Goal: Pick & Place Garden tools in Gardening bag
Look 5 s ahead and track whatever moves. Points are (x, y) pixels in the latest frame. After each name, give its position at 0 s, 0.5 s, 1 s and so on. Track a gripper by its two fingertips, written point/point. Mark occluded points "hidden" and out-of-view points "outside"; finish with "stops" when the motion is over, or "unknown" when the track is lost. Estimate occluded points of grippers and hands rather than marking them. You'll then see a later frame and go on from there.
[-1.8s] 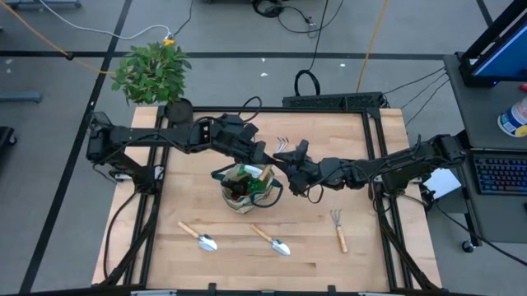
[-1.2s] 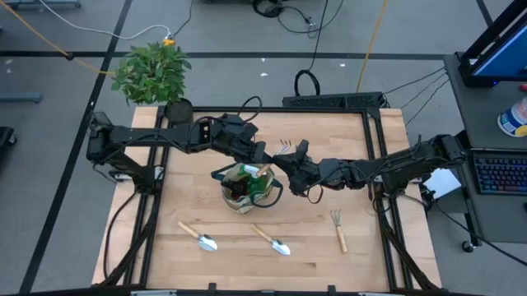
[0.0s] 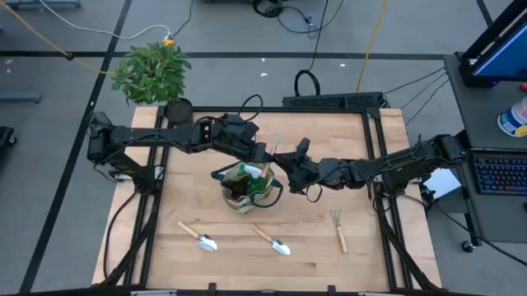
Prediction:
hand rake with wooden handle: (272, 155) (271, 158) (268, 160) (269, 161) (270, 162) (272, 163) (274, 160) (278, 160) (282, 155) (279, 165) (273, 173)
robot's left gripper: (272, 160)/(275, 160) (272, 163)/(274, 163) (270, 166)/(272, 166) (271, 166)/(273, 165) (272, 169)/(274, 169) (273, 171)/(275, 171) (273, 165)/(276, 165) (270, 150)/(273, 151) (261, 142)/(263, 146) (253, 145)/(255, 151) (242, 151)/(242, 158)
robot's right gripper: (274, 158)/(274, 154) (277, 156)/(278, 150) (276, 153)/(277, 147) (274, 156)/(274, 150) (267, 158)/(267, 153) (267, 157)/(267, 154) (271, 152)/(271, 150) (275, 152)/(275, 150) (277, 151)/(278, 148) (271, 174)/(271, 171) (263, 173)/(264, 170)

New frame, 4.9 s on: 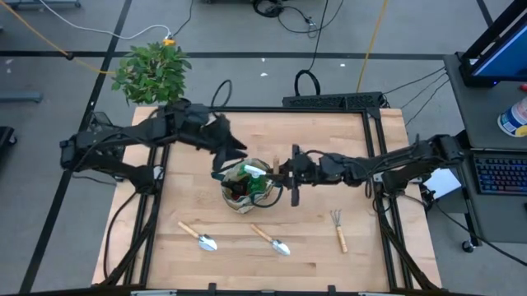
hand rake with wooden handle: (276, 173) (263, 172) (252, 173) (253, 175) (254, 175) hidden hidden hidden hidden hidden hidden
robot's left gripper: (246, 149)/(246, 156) (225, 158)/(225, 165) (215, 163)/(216, 170) (214, 164)/(214, 172) stops
robot's right gripper: (266, 174)/(266, 171) (256, 173)/(256, 170) (243, 177)/(244, 174) (246, 176)/(247, 174) (246, 177)/(247, 174) (246, 180)/(248, 175) (248, 175)/(250, 169) (289, 185)/(290, 179) (336, 215)/(334, 209) (346, 219)/(341, 215) (342, 233)/(337, 230)

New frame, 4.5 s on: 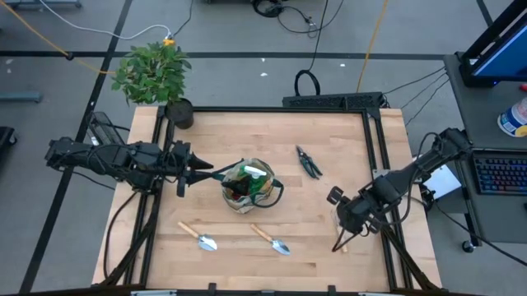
hand rake with wooden handle: (339, 231) (339, 231) (339, 231) (339, 231) (338, 231) (334, 228) (318, 224) (297, 195) (278, 163) (259, 172) (250, 171)
robot's right gripper: (346, 219)/(341, 215) (342, 233)/(337, 230) (344, 237)/(339, 235) (345, 236)/(339, 235) (342, 236)/(337, 236) (339, 238)/(335, 237) (314, 228)/(313, 225) (289, 190)/(288, 187) (277, 160)/(276, 158) (250, 172)/(250, 169) (247, 162)/(248, 159)

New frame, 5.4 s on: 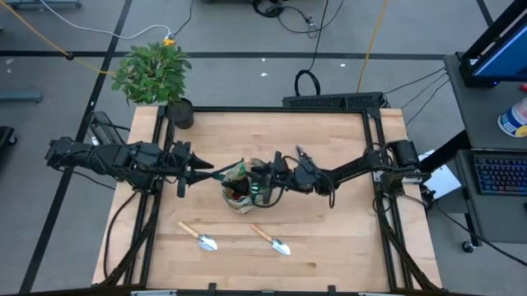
robot's left gripper: (214, 167)/(213, 174) (214, 167)/(214, 174) (214, 167)/(213, 174) (214, 167)/(214, 174) (213, 175)/(212, 181) (203, 192)/(203, 198) (182, 202)/(185, 207) (183, 207)/(186, 213) (183, 207)/(186, 212) (181, 205)/(186, 215) (177, 208)/(182, 223)
robot's right gripper: (246, 172)/(247, 169) (246, 172)/(247, 169) (246, 174)/(248, 168) (245, 173)/(248, 165) (250, 166)/(252, 158) (271, 166)/(272, 158) (286, 164)/(287, 156) stops

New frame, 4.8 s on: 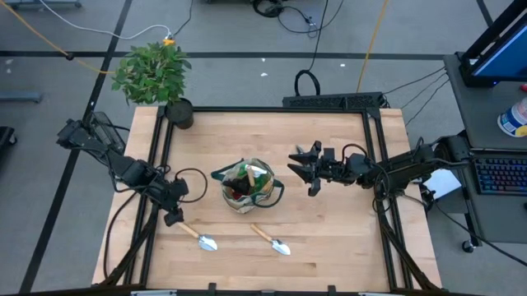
robot's left gripper: (178, 207)/(183, 221) (180, 214)/(184, 229) (179, 219)/(182, 238) (188, 217)/(189, 236) (192, 218)/(191, 238) (189, 225)/(185, 245) (190, 224)/(187, 244) (194, 220)/(191, 240) (189, 217)/(186, 234) (183, 219)/(179, 232) (183, 221)/(182, 229)

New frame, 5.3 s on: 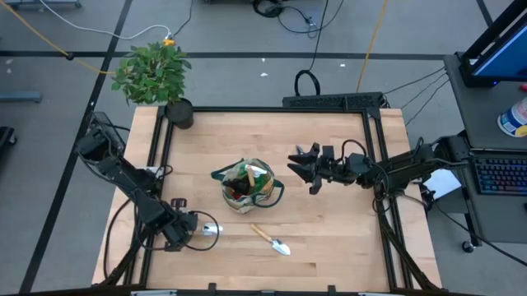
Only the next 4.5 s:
wide trowel with wooden handle: (201, 229) (196, 236) (201, 252) (226, 254) (243, 246) (250, 234) (254, 223) (257, 213) (259, 207) (260, 204)
robot's left gripper: (185, 225)/(184, 229) (177, 234)/(177, 238) (181, 255)/(182, 259) (204, 262)/(205, 265) (228, 260)/(230, 261) (238, 251)/(240, 251) (247, 241)/(248, 241) (255, 227)/(257, 226) (258, 221)/(260, 220) (262, 213)/(263, 211)
robot's right gripper: (287, 164)/(288, 157) (288, 163)/(287, 158) (288, 162)/(287, 158) (284, 194)/(282, 184) (275, 229)/(273, 219) (278, 249)/(276, 235) (277, 245)/(276, 228) (272, 234)/(270, 217) (267, 218)/(266, 202) (265, 216)/(263, 200)

